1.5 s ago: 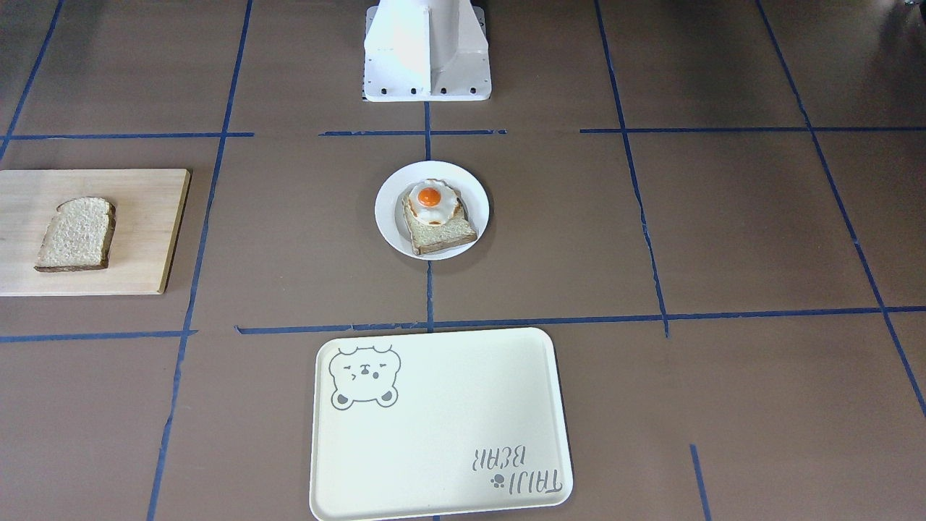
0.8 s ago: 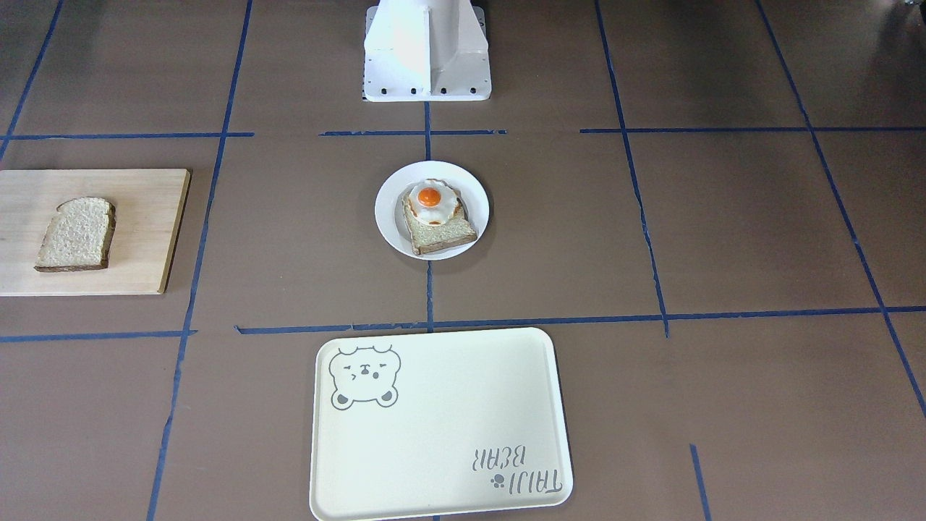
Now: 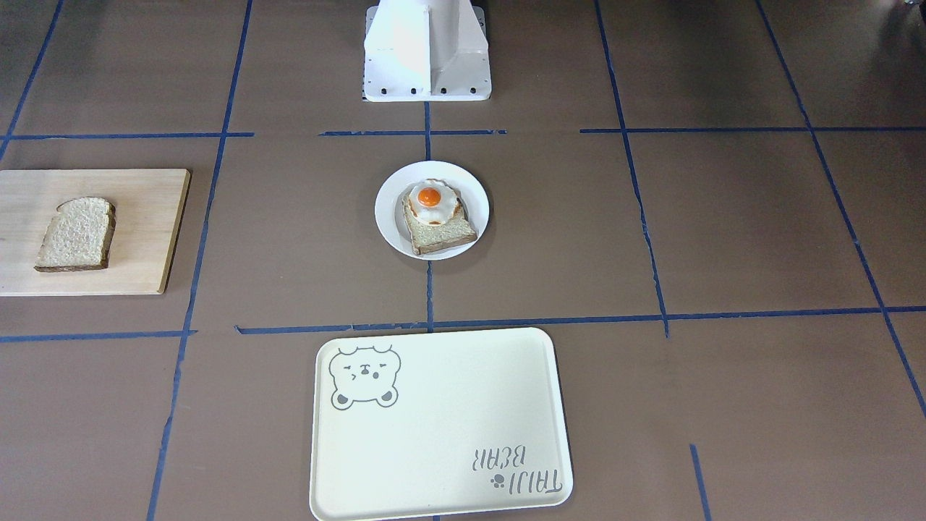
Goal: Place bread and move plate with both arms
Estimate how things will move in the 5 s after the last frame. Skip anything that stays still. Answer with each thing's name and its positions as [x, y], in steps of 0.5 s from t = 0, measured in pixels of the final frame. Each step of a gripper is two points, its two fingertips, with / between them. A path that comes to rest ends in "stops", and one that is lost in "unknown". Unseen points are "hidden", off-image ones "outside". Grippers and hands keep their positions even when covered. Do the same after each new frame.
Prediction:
robot's right gripper: outside outside outside outside [7, 204]/outside [52, 222]/[2, 222] [63, 233]/[14, 233] [70, 232]/[22, 233] [73, 236]/[28, 236] [73, 237]/[37, 237] [62, 238]/[56, 238]

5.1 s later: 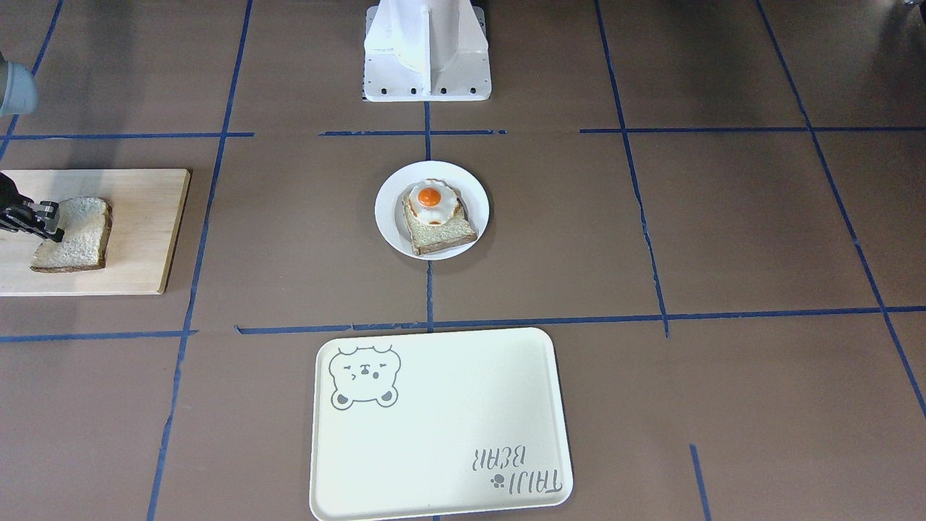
plain bread slice: [72, 234] [98, 234] [124, 234] [206, 225] [308, 213] [409, 201] [441, 204] [437, 215] stops
robot's left gripper: outside outside outside outside outside outside outside outside outside outside outside/[894, 188]
robot's right gripper: [62, 238]/[56, 238] [68, 231]/[63, 232] [93, 228]/[89, 229] [183, 234]/[179, 235] [340, 209]/[337, 210] [422, 189]/[419, 191] [424, 200]/[421, 201] [418, 211]/[415, 212] [429, 203]/[410, 209] [426, 202]/[386, 216] [358, 254]/[313, 264]

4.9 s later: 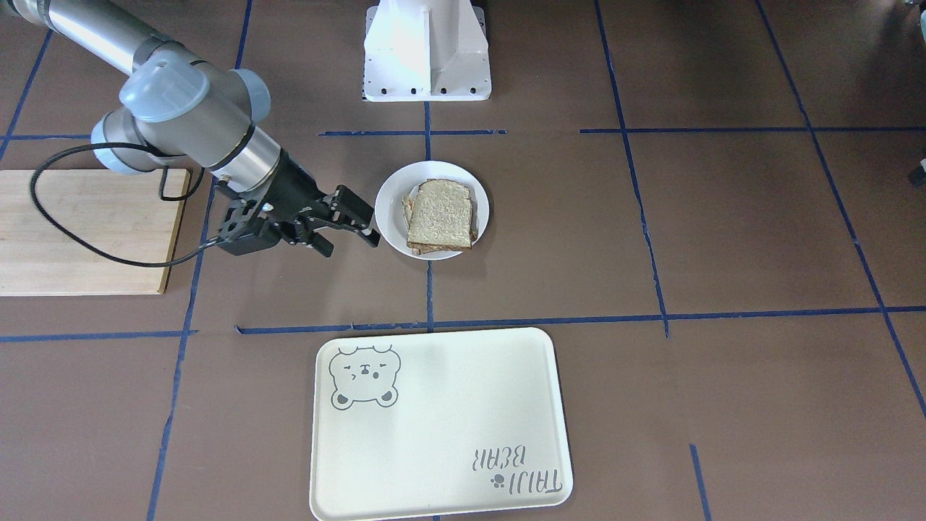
robot's left gripper: outside/[912, 182] [852, 215]/[809, 208] [744, 232]/[710, 227] [629, 240]/[604, 236] [546, 219]/[529, 216] [505, 208]/[492, 205] [492, 204]/[479, 200] stops
robot's right gripper: [374, 243]/[331, 253] [267, 301]/[209, 311] [164, 308]/[93, 325] [106, 299]/[35, 318] [91, 295]/[20, 314] [87, 292]/[18, 310] stops

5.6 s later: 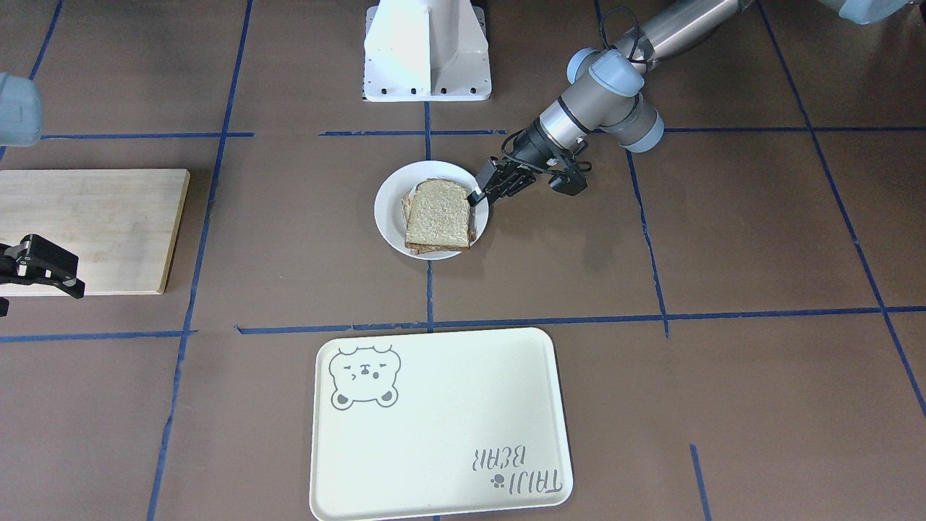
plain bread slice: [438, 216] [432, 218] [426, 219] [424, 234] [426, 265] [451, 351] [462, 406] [463, 439] stops
round white plate: [431, 210] [427, 211] [422, 209] [417, 219] [416, 246] [431, 330] [440, 383] [443, 413] stops
bread slice with egg topping: [437, 221] [433, 222] [428, 222] [425, 234] [425, 261] [444, 344] [453, 398] [454, 428] stops
fried egg: [433, 203] [428, 204] [423, 202] [418, 212] [415, 238] [430, 322] [438, 379] [438, 413] stops
robot's left gripper: [481, 206]/[470, 204] [475, 205]/[464, 203] [467, 201]/[465, 201] [455, 185]/[454, 185] [460, 211]/[459, 210] [466, 295]/[466, 295] [483, 352]/[482, 352] [472, 372]/[471, 373] [481, 367]/[466, 377] [548, 312]/[506, 329] [683, 277]/[631, 288]
robot's right gripper: [80, 292]/[11, 309] [79, 291]/[10, 308] [79, 290]/[10, 307] [72, 289]/[3, 307] [41, 288]/outside outside outside outside outside outside outside

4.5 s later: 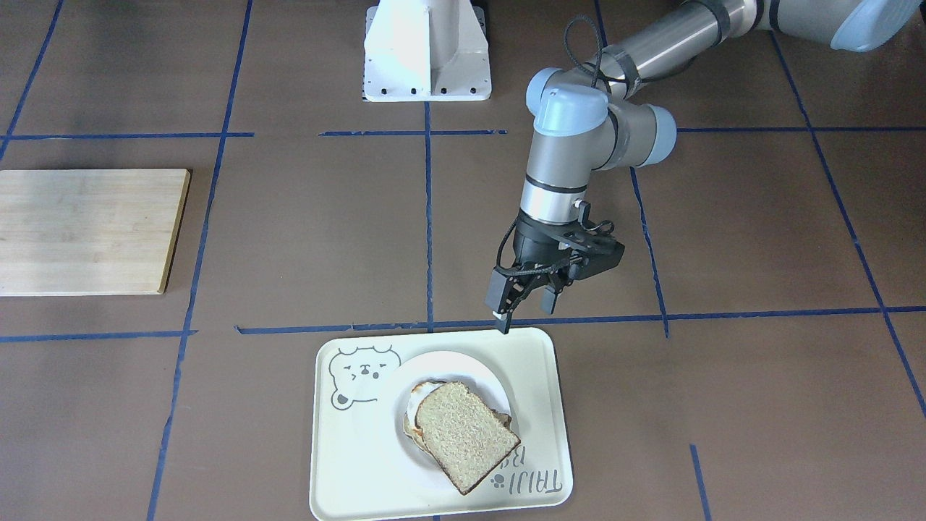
robot's left gripper: [547, 312]/[506, 330] [682, 277]/[630, 288] [876, 269]/[814, 272] outside outside outside outside stops

